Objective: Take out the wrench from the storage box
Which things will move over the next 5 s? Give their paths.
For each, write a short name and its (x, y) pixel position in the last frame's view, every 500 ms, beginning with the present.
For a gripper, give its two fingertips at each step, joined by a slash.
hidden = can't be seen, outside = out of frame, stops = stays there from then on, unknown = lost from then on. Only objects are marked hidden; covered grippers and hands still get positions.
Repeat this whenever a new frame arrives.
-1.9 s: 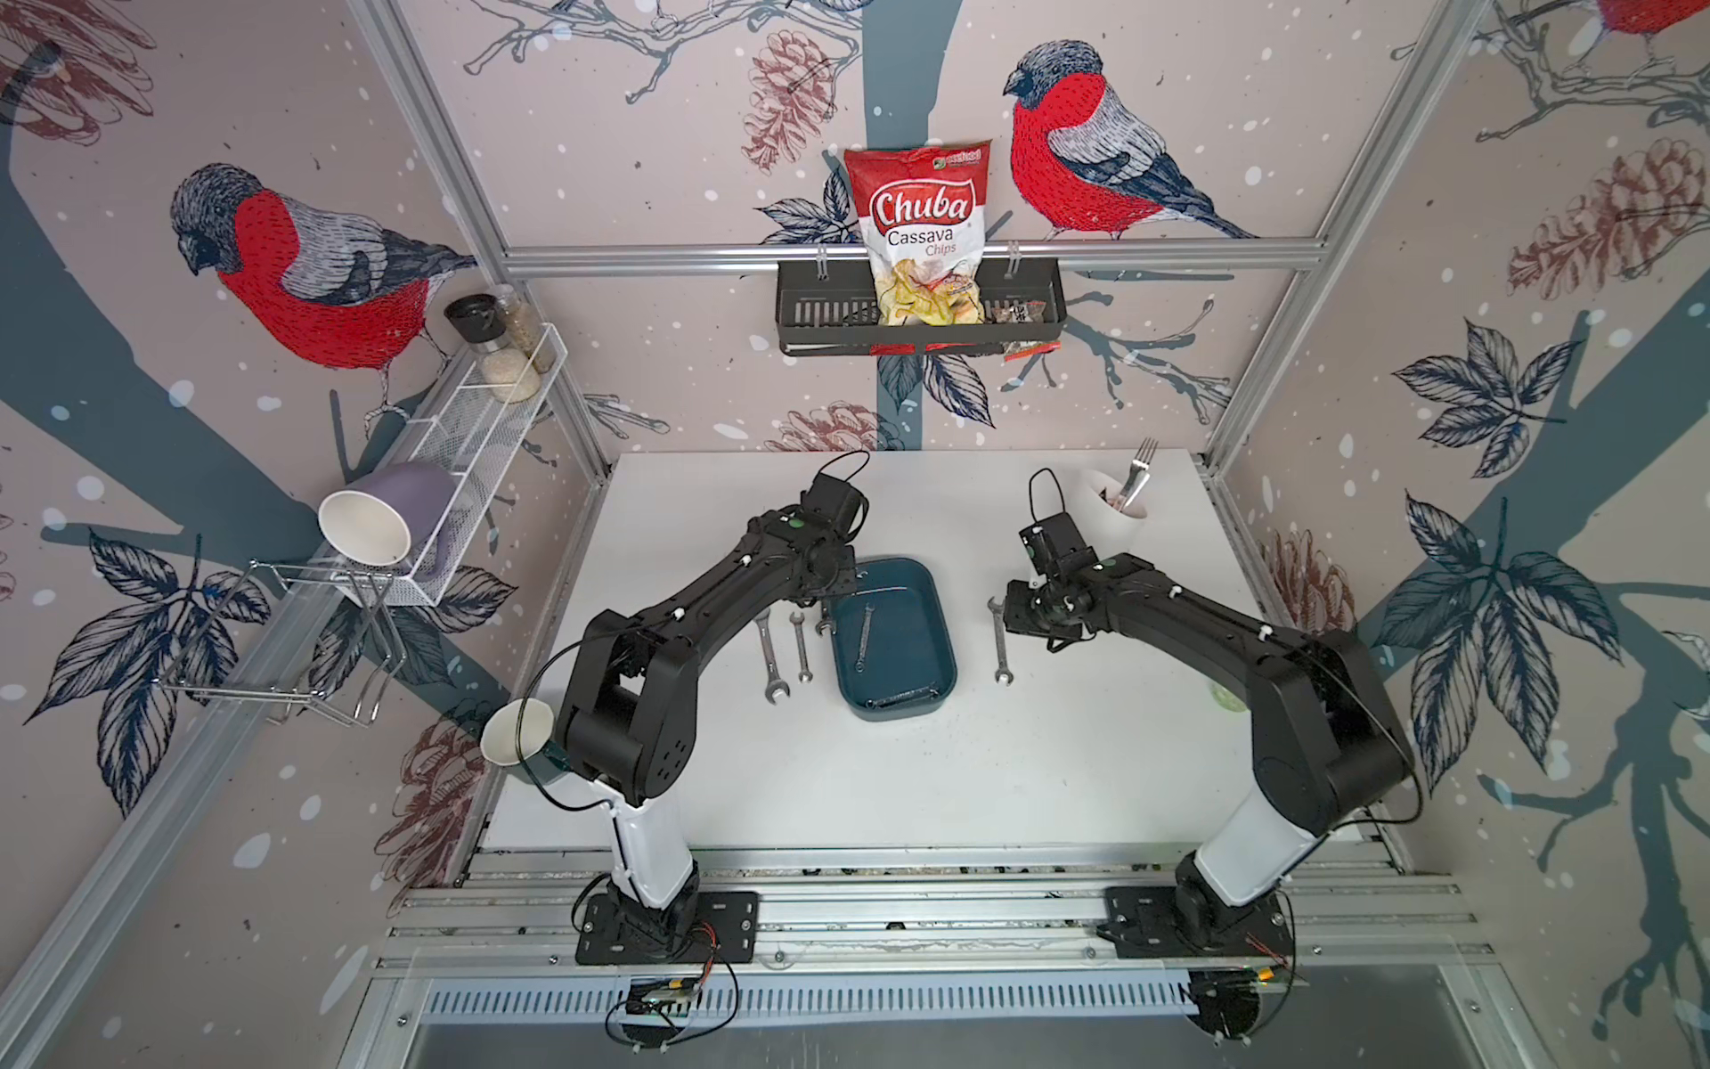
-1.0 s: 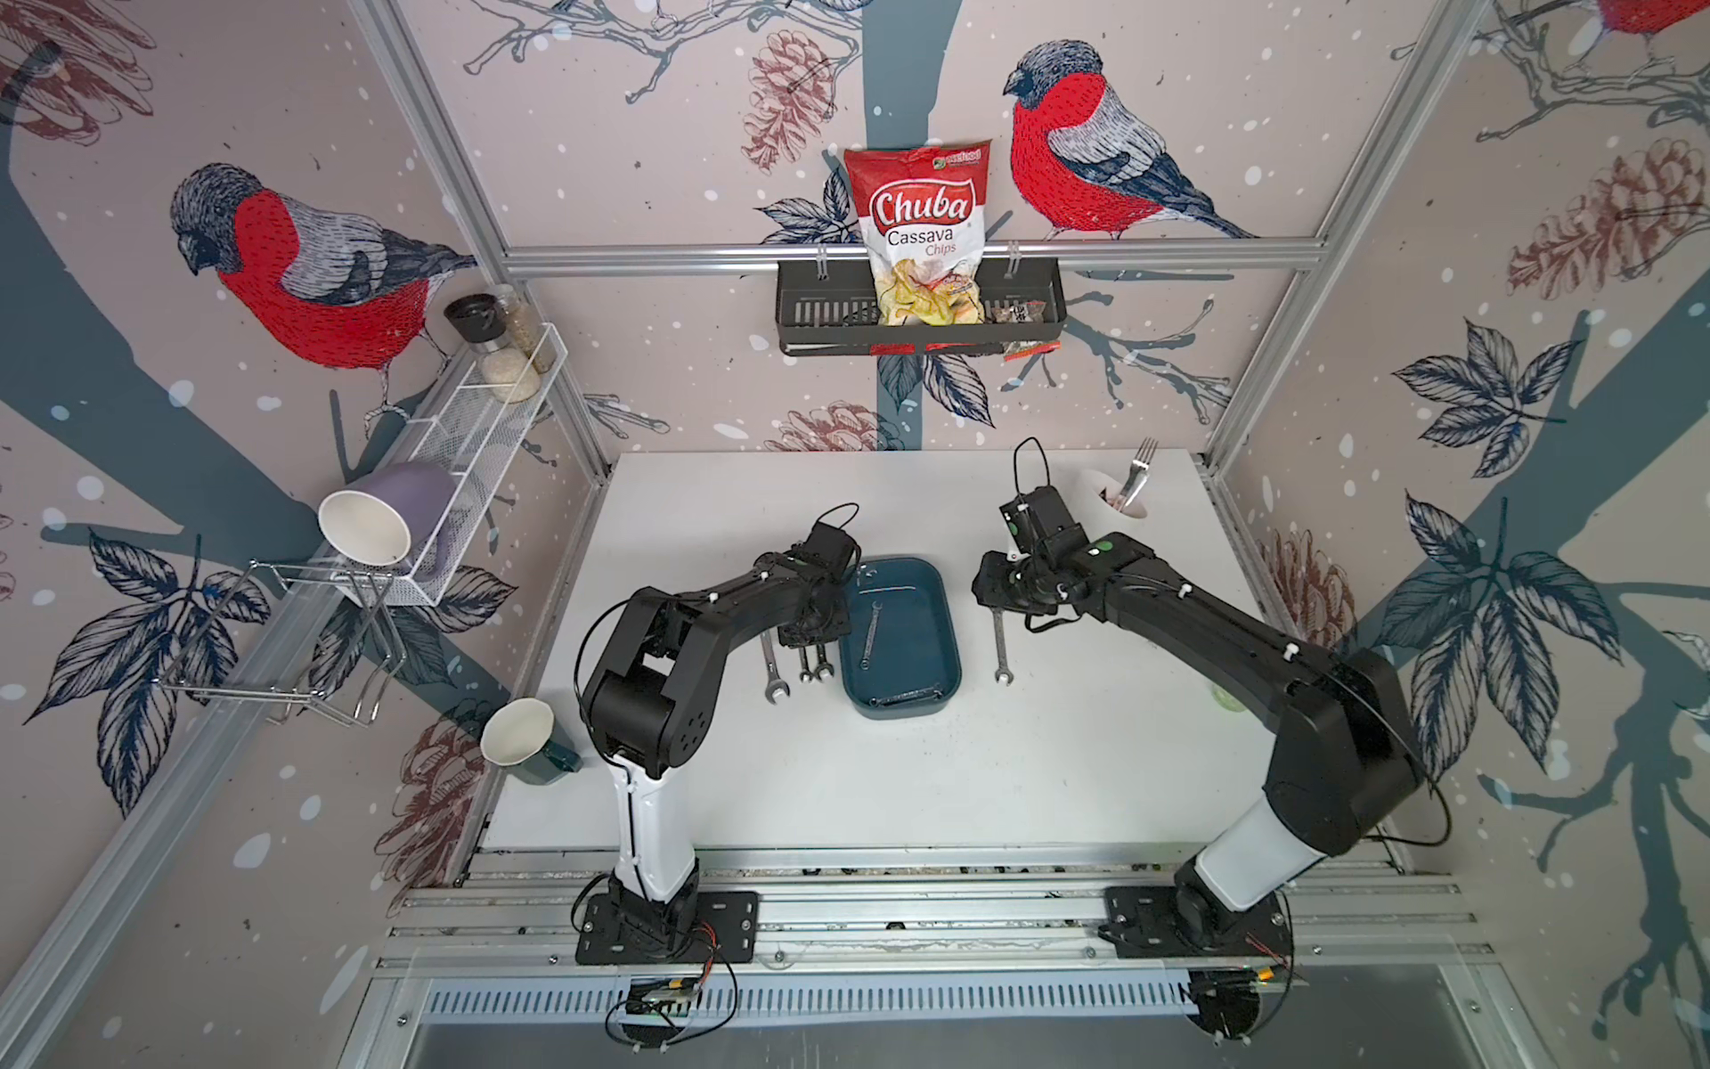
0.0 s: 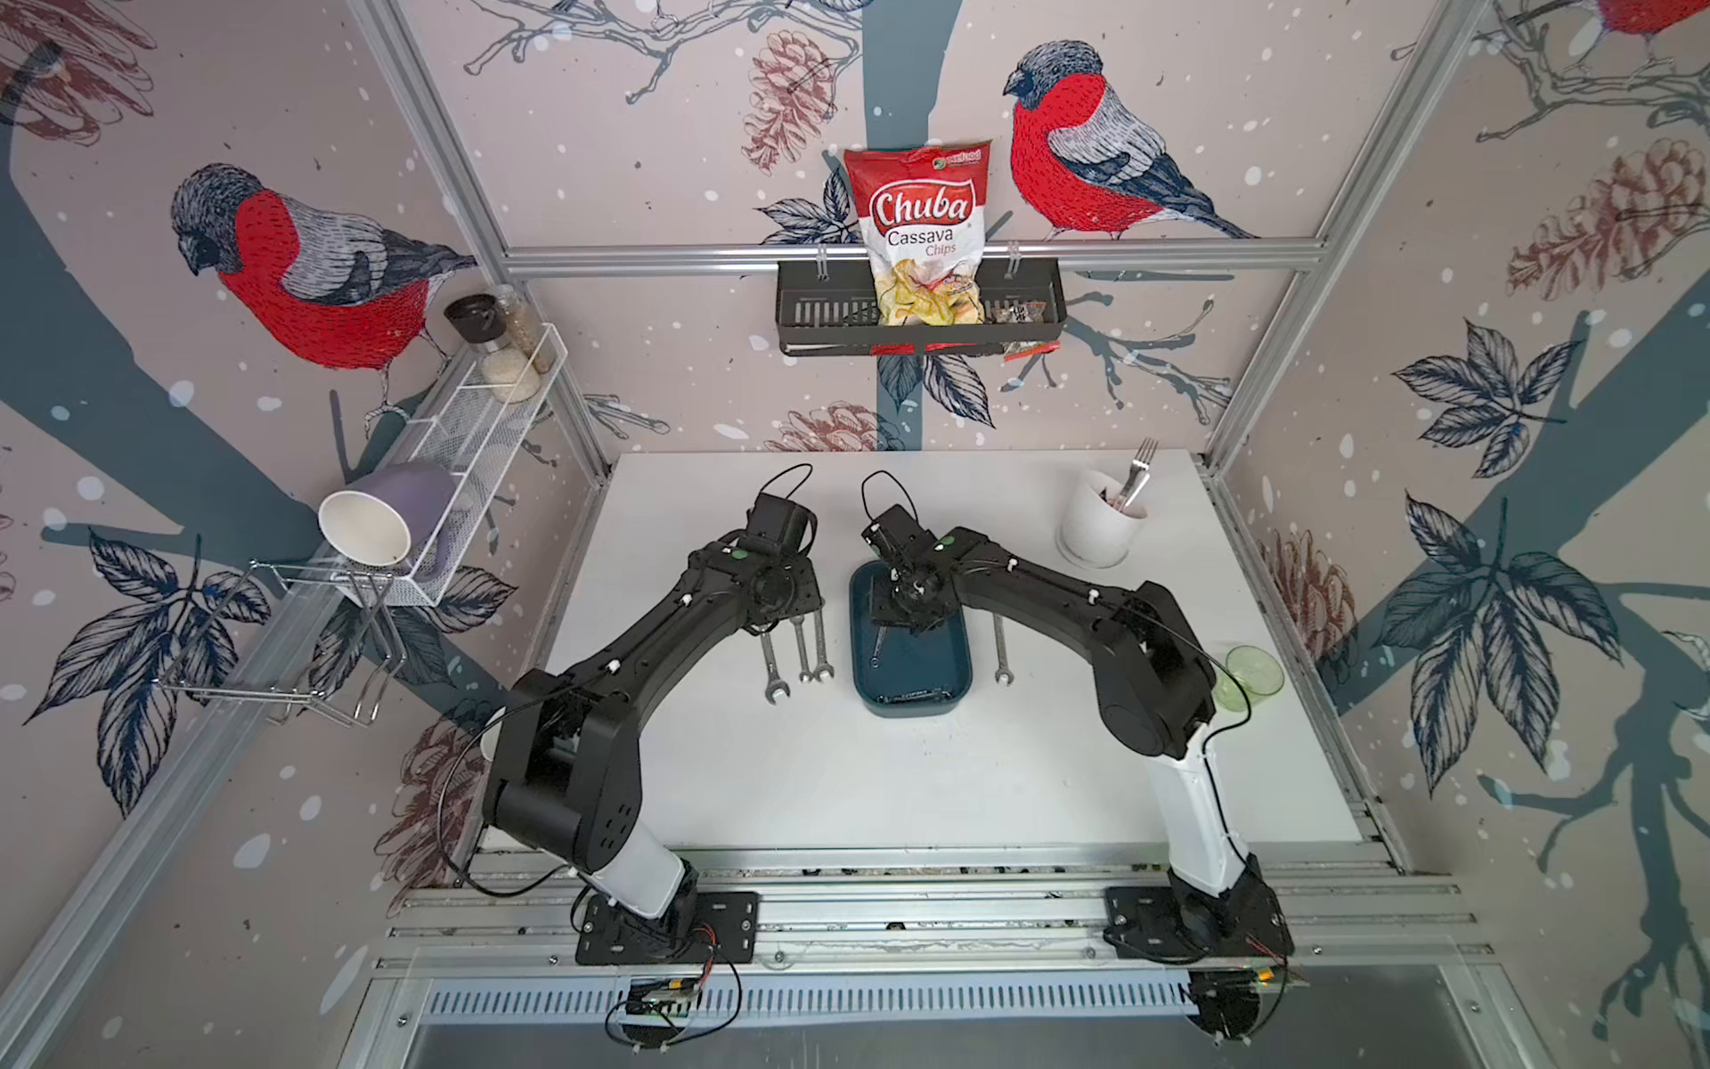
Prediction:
slim silver wrench: (882, 633) (882, 631) (888, 629) (904, 619) (924, 599) (1021, 612) (1050, 644) stops
robot's left gripper: (779, 601)/(806, 594) (759, 603)/(787, 595) (758, 602)/(785, 593) (758, 602)/(786, 594) (759, 602)/(787, 594) (764, 596)/(791, 588) (808, 589)/(836, 584) (842, 612)/(870, 609) (848, 630)/(866, 629) (856, 631)/(861, 631) (866, 663)/(870, 662)
robot's right gripper: (874, 615)/(901, 618) (868, 632)/(892, 632) (884, 634)/(890, 634) (895, 619)/(901, 619) (918, 593)/(925, 593) (1017, 608)/(1024, 609) (1045, 644)/(1051, 645) (1034, 642)/(1058, 645) (977, 629)/(1004, 633) (955, 630)/(981, 635) (970, 619)/(996, 625)

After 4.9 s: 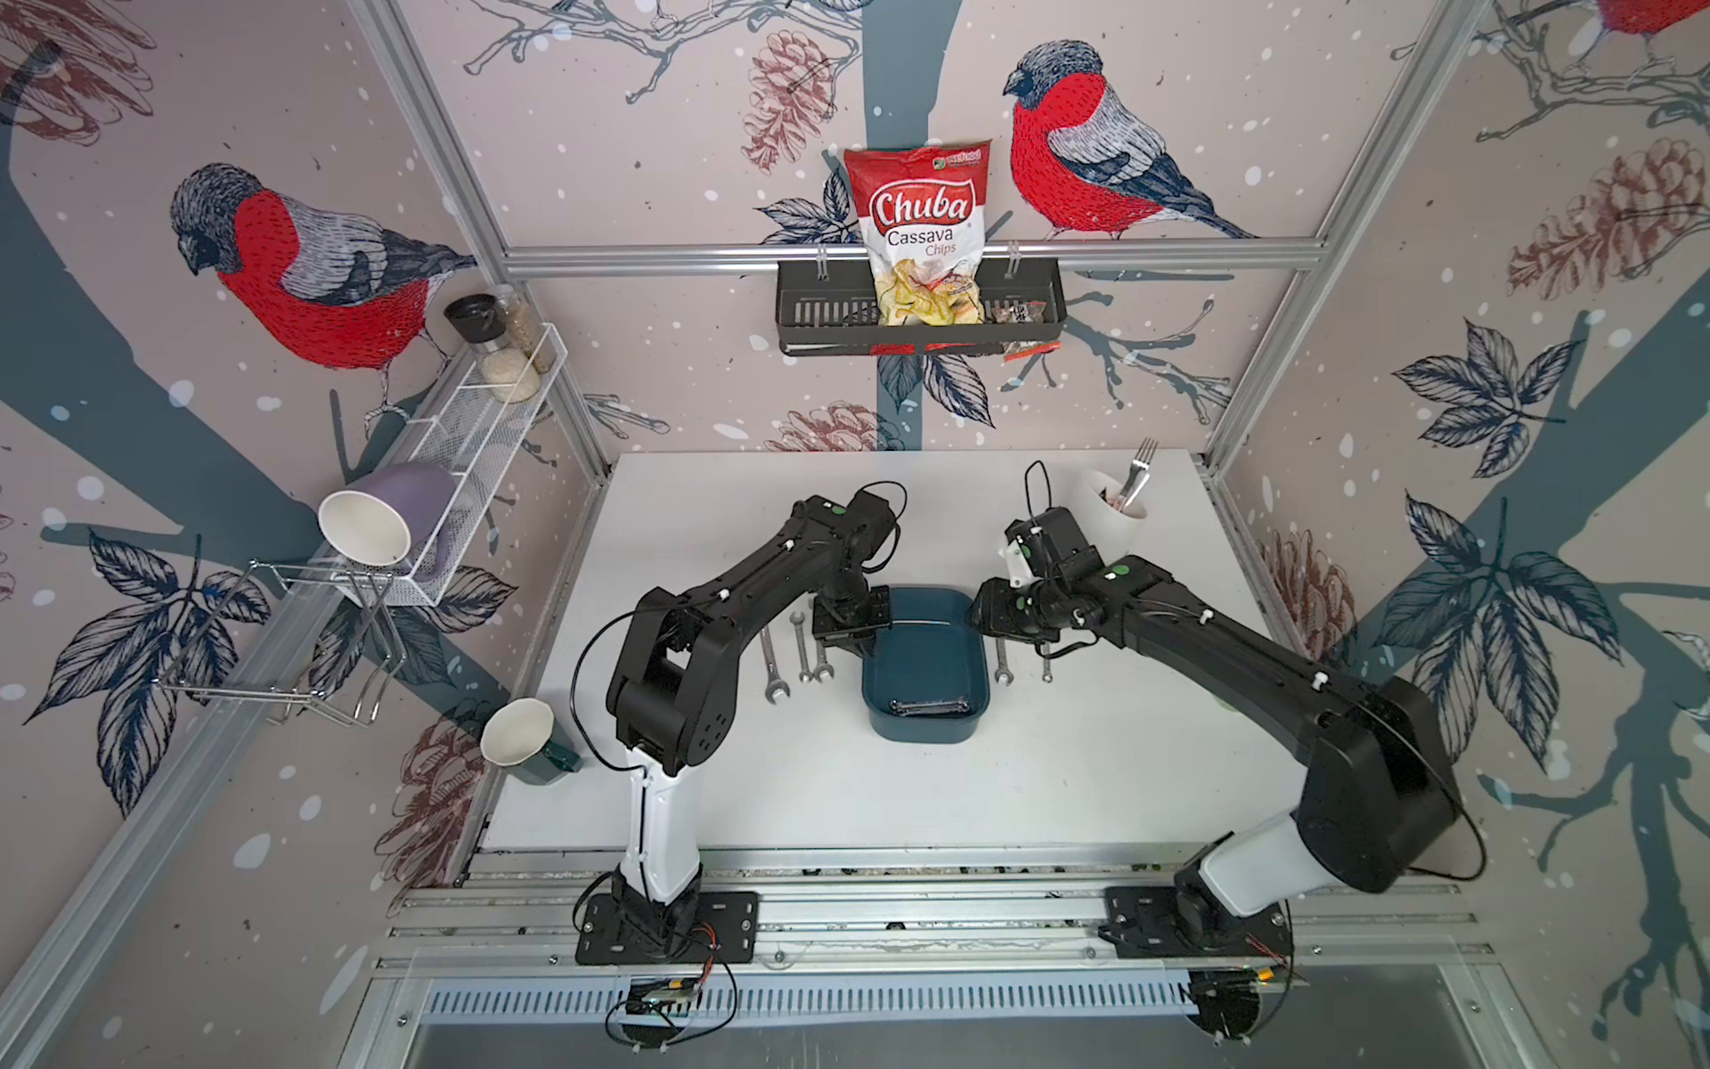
small silver wrench: (930, 706) (911, 673) (908, 633) (909, 611) hidden hidden hidden hidden (919, 649) (923, 652) hidden
tiny silver wrench: (930, 711) (913, 675) (911, 630) (912, 606) hidden hidden hidden hidden hidden hidden hidden
robot's left gripper: (866, 655)/(871, 654) (849, 684)/(854, 683) (860, 679)/(865, 678) (837, 639)/(867, 634) (901, 593)/(925, 602) (898, 604)/(927, 623) (896, 603)/(928, 625) (906, 617)/(935, 635) (904, 636)/(930, 647) (914, 640)/(931, 645) (919, 663)/(934, 665)

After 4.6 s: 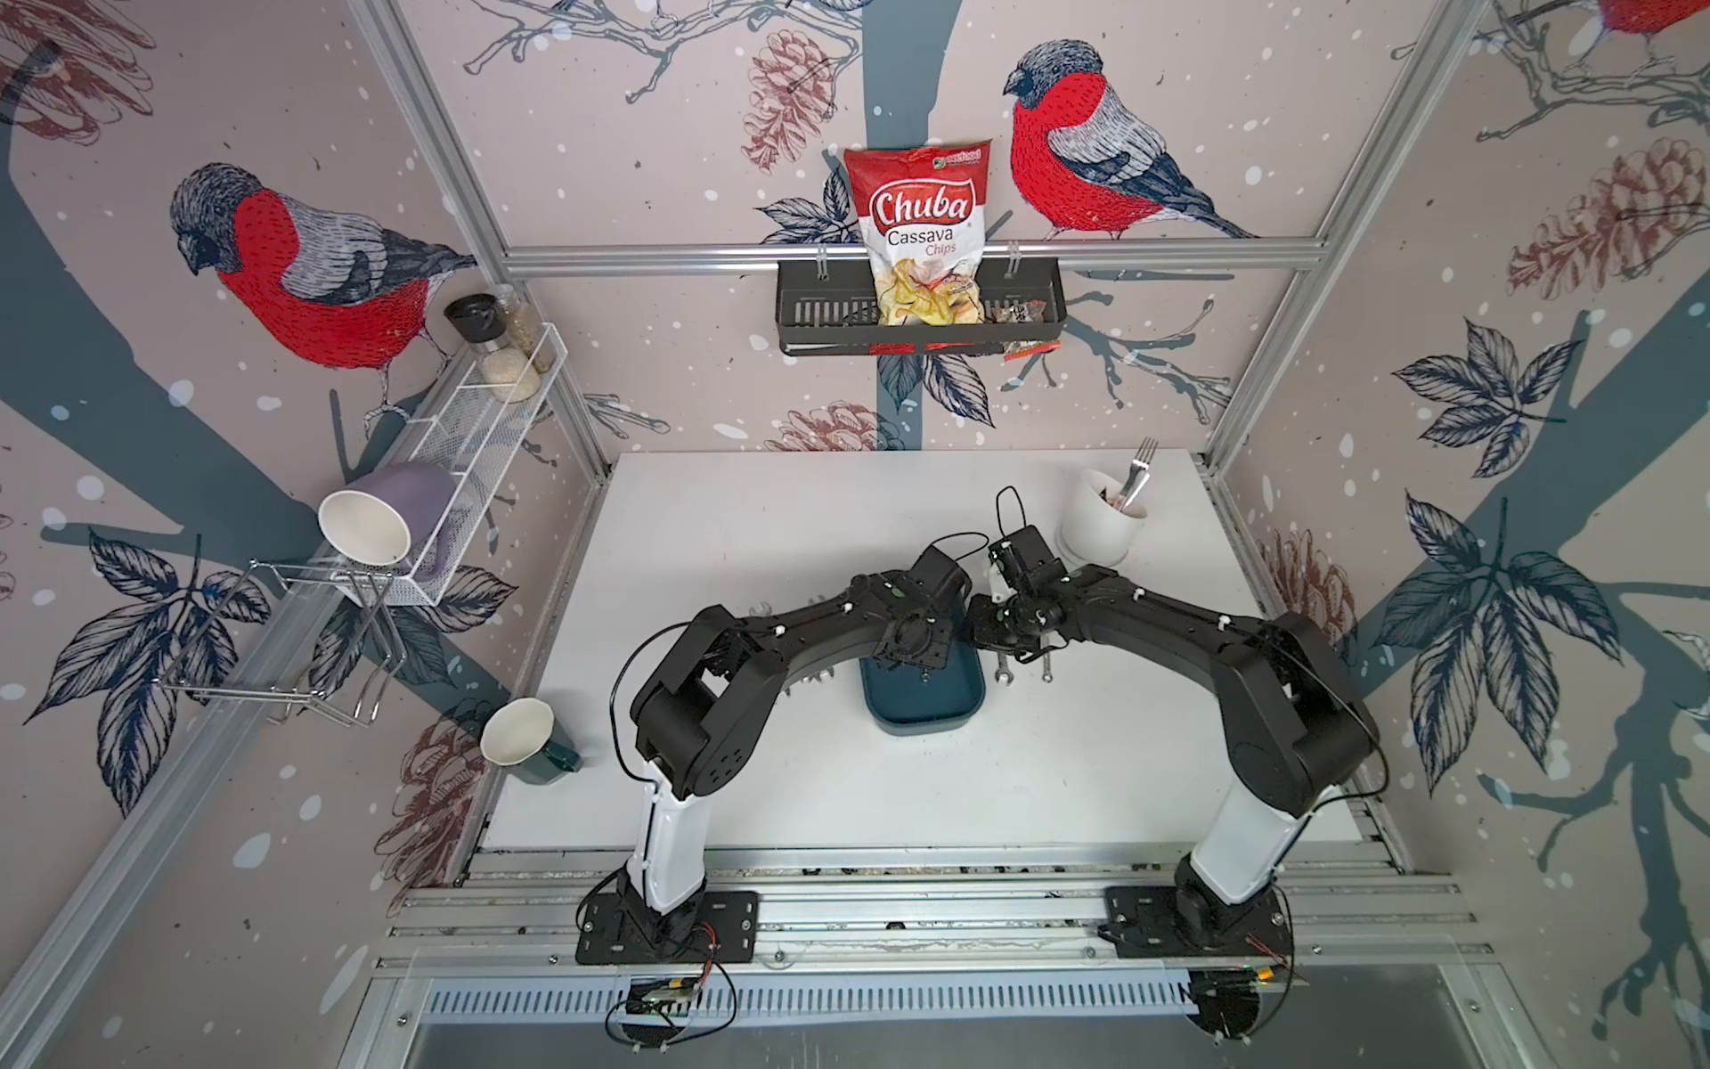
small silver wrench: (924, 652) hidden hidden hidden hidden (914, 649) (910, 648) (905, 641) (902, 636) (876, 609) (849, 617)
robot's left gripper: (917, 647)/(932, 650) (919, 663)/(934, 665) (916, 655)/(932, 657) (919, 643)/(924, 644) (907, 653)/(910, 654) (906, 646)/(923, 648) (896, 648)/(915, 651) (904, 645)/(907, 646) (906, 631)/(909, 631) (892, 600)/(895, 600) (831, 616)/(834, 616)

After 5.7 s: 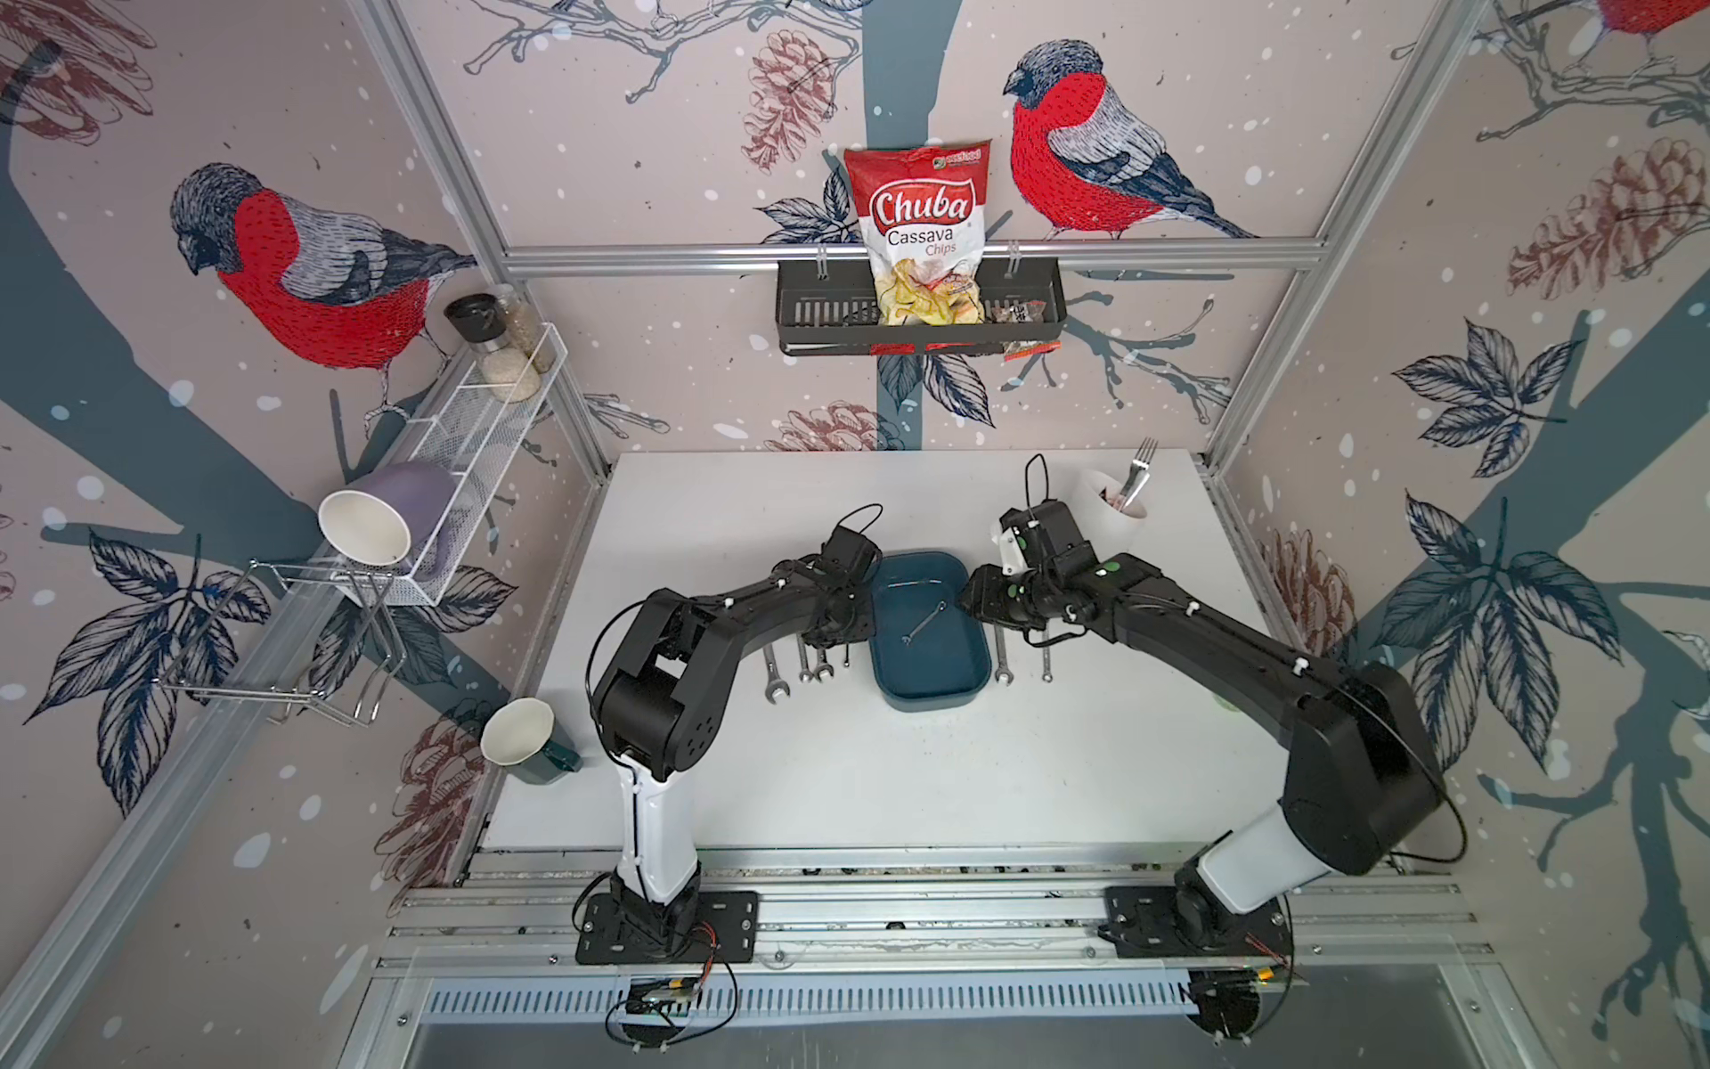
robot's left gripper: (843, 632)/(858, 629) (822, 613)/(843, 609) (809, 601)/(833, 598) (803, 614)/(830, 610) stops
robot's right gripper: (955, 601)/(977, 608) (929, 598)/(955, 604) (906, 602)/(935, 608) (906, 619)/(934, 624) (918, 625)/(928, 626) (920, 631)/(926, 631) (916, 617)/(924, 617) (913, 617)/(937, 616) (910, 612)/(929, 610) (913, 611)/(921, 610) (912, 582)/(920, 581)

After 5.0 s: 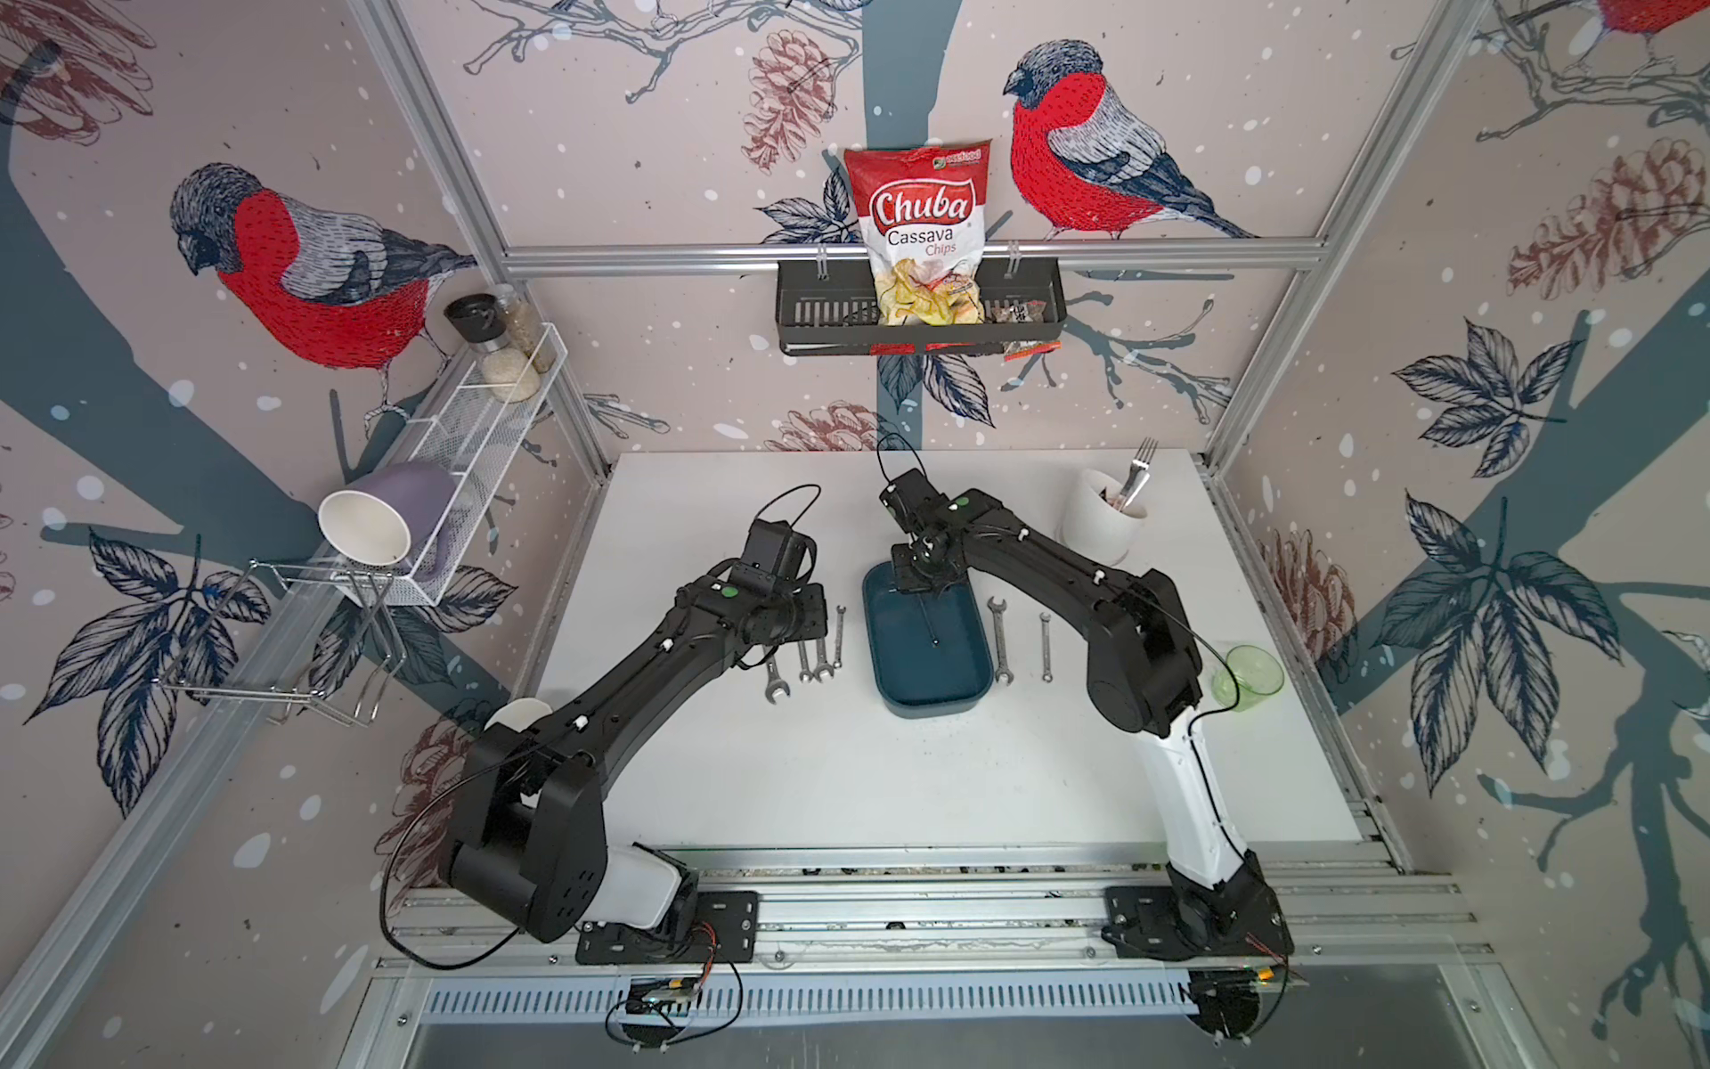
robot's right gripper: (912, 582)/(920, 581) (920, 586)/(931, 585) (918, 637)/(937, 635) (911, 622)/(931, 621) (916, 627)/(926, 626) (917, 626)/(923, 625) (920, 614)/(923, 614) (906, 609)/(929, 609) (895, 613)/(918, 614) (912, 616)/(919, 616) (920, 617)/(927, 617)

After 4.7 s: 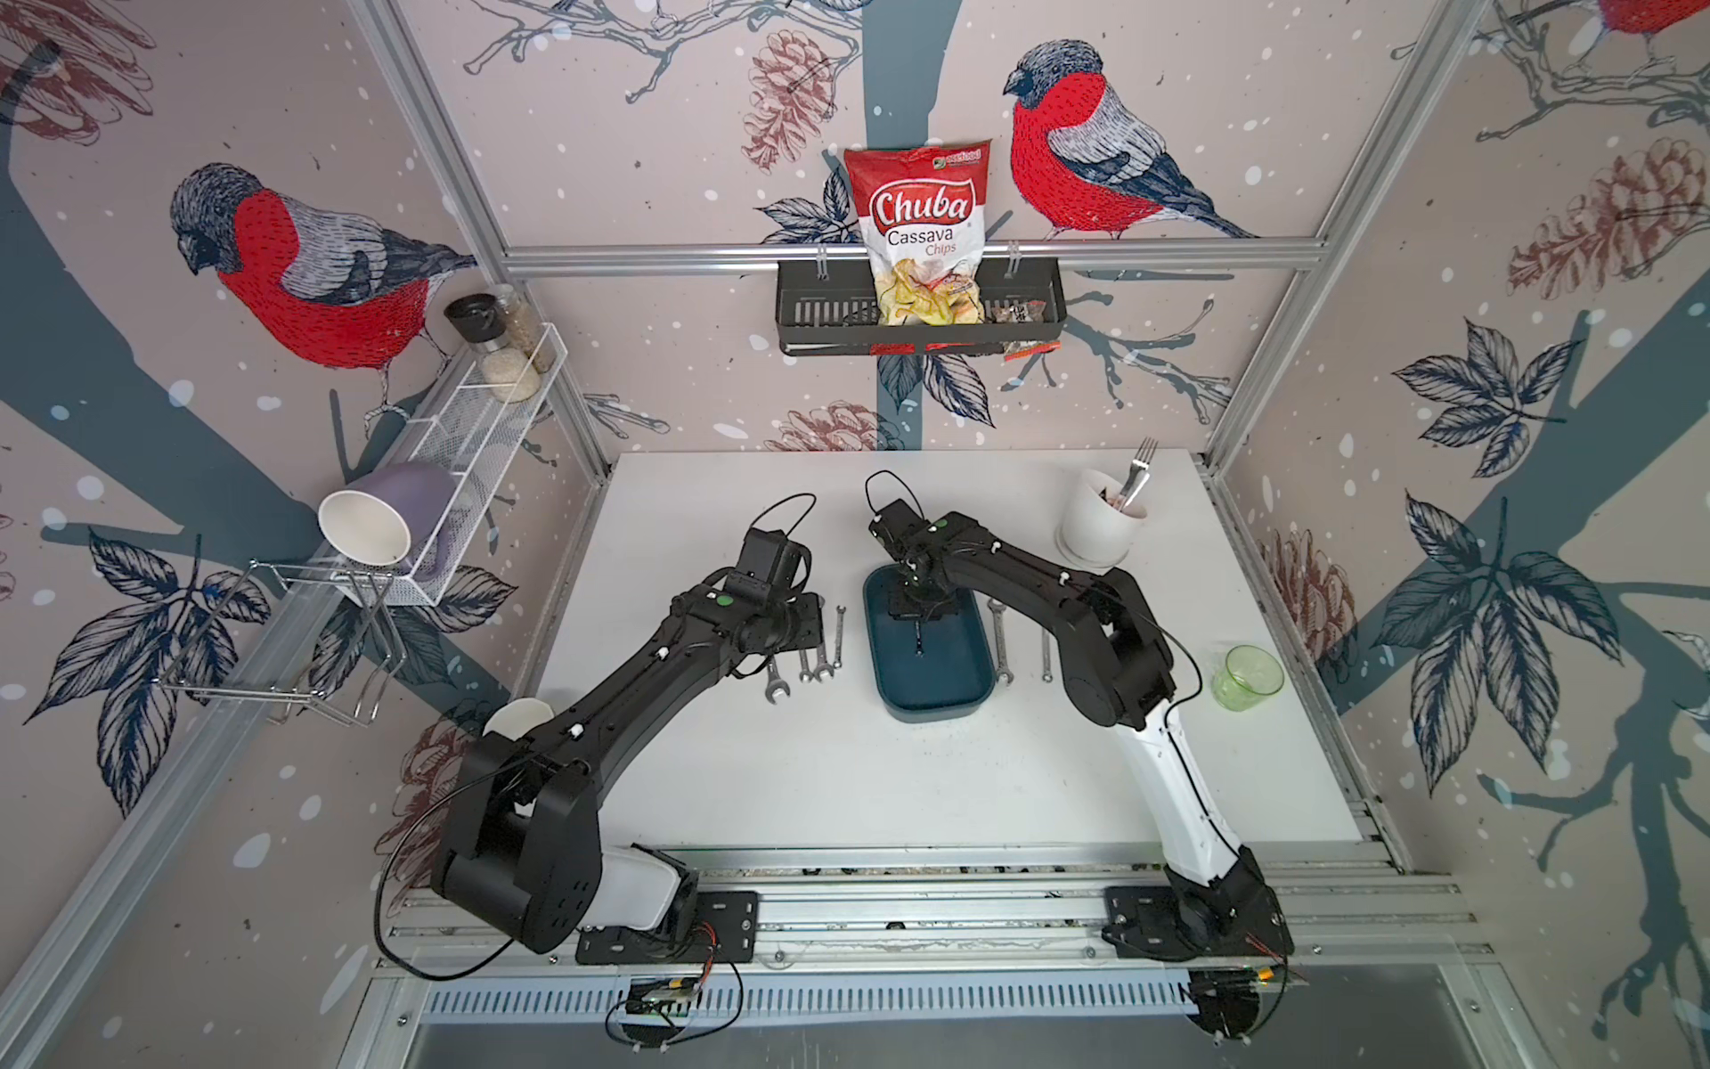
tiny silver wrench: (919, 625) (931, 621) (956, 606) (1026, 636) stops
robot's left gripper: (791, 626)/(819, 623) (791, 626)/(819, 623) (792, 622)/(820, 618) (792, 620)/(820, 617) (790, 620)/(818, 616) (776, 585)/(807, 580) (675, 551)/(740, 536) (613, 634)/(676, 608) (624, 632)/(688, 611) (650, 611)/(713, 599) (654, 608)/(716, 598)
robot's right gripper: (913, 617)/(920, 617) (923, 608)/(930, 607) (950, 588)/(957, 588) (1019, 622)/(1026, 622) (1017, 629)/(1023, 629) (1014, 596)/(1042, 599) (1075, 570)/(1141, 582) (1158, 600)/(1230, 623) (1141, 594)/(1208, 612) stops

